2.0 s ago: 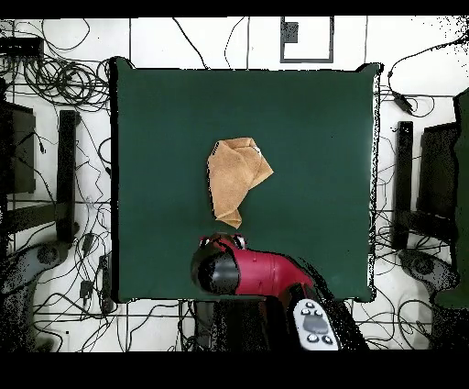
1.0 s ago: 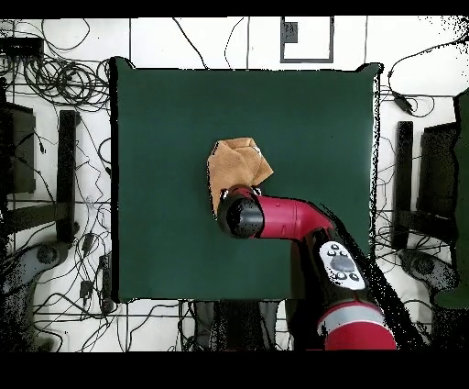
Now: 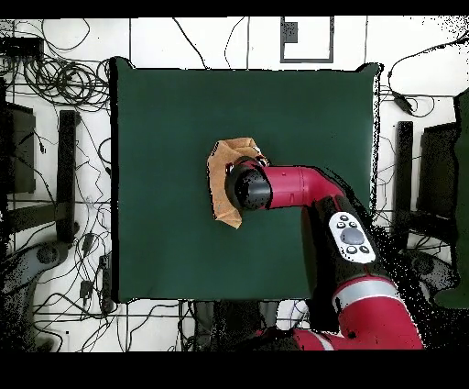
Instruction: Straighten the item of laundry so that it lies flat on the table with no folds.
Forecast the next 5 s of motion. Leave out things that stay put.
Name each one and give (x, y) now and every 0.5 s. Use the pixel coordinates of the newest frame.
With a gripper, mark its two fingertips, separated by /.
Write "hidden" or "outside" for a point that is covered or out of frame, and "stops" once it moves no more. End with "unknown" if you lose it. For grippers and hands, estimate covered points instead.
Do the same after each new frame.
tan towel: (234, 175) (234, 175) (234, 175) (235, 175) (236, 175) (235, 175) (232, 175) (223, 175) (215, 175) stops
gripper: (242, 162)/(256, 159) (244, 165)/(258, 162) (244, 165)/(258, 161) (244, 164)/(257, 160) (252, 162)/(252, 162) (251, 162)/(251, 162) (241, 159)/(241, 159) (211, 151)/(211, 151) (188, 156)/(188, 156) (183, 163)/(183, 163) (187, 163)/(187, 163)

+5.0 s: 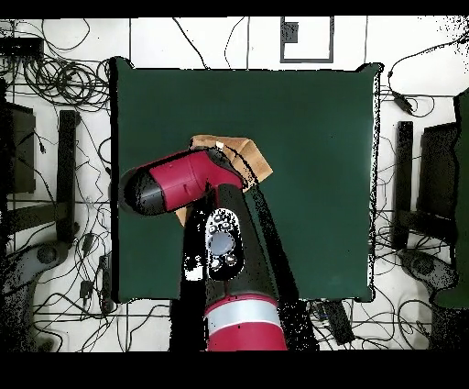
gripper: (186, 164)/(186, 164) (197, 162)/(211, 156) (240, 155)/(255, 151) (252, 148)/(267, 145) (228, 148)/(243, 144) (215, 155)/(228, 150) (210, 164)/(223, 159) (203, 168)/(212, 165) (203, 168)/(203, 168) (198, 166)/(198, 166) (176, 149)/(176, 149)

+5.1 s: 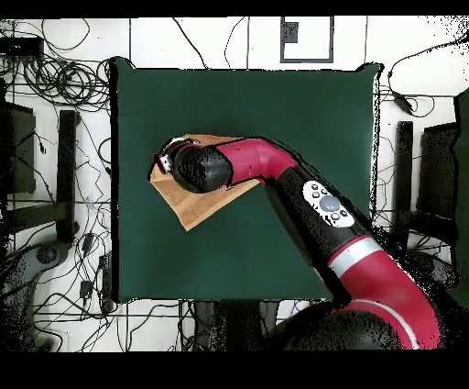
tan towel: (207, 173) (201, 171) (198, 168) (197, 166) (199, 164) (197, 160) stops
gripper: (170, 147)/(170, 147) (151, 147)/(151, 147) (144, 143)/(144, 143) (142, 139)/(154, 130) (151, 131)/(164, 122) (173, 125)/(187, 117) (168, 129)/(181, 120) (159, 138)/(172, 129) (181, 136)/(194, 127) (202, 134)/(216, 127) (216, 140)/(229, 133)

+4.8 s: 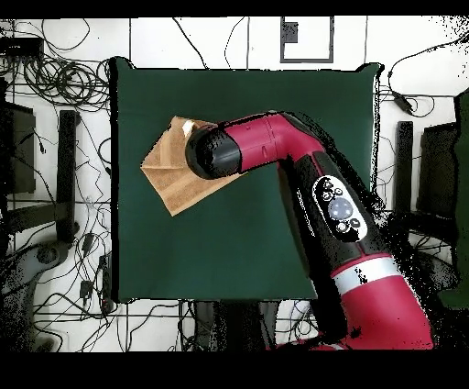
gripper: (210, 138)/(224, 131) (221, 142)/(234, 134) (221, 150)/(234, 143) (224, 160)/(237, 154) (222, 165)/(234, 159) (216, 165)/(228, 159) stops

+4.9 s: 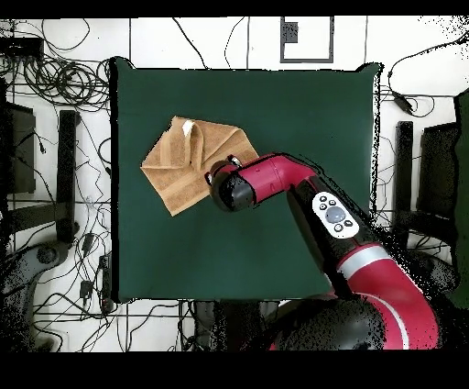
tan towel: (196, 159) (196, 160) (196, 161) (204, 170) (211, 178) (219, 185) (219, 186) stops
gripper: (216, 166)/(227, 158) (217, 167)/(227, 159) (217, 169)/(228, 161) (223, 175)/(234, 167) (232, 186)/(243, 178) (243, 198)/(255, 190) (250, 212)/(262, 205) (251, 222)/(262, 214) (245, 222)/(257, 214) (228, 207)/(239, 199) (213, 194)/(225, 185)

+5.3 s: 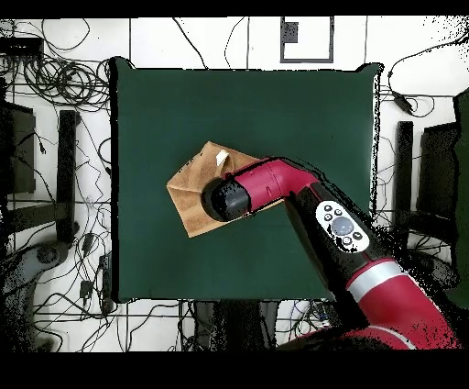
gripper: (215, 190)/(226, 181) (212, 188)/(223, 179) (211, 184)/(222, 175) (207, 184)/(217, 175) (202, 186)/(212, 177) (203, 185)/(213, 176) (203, 183)/(213, 174) (201, 177)/(211, 169) (199, 175)/(210, 167) (192, 171)/(203, 162) (169, 167)/(179, 157)

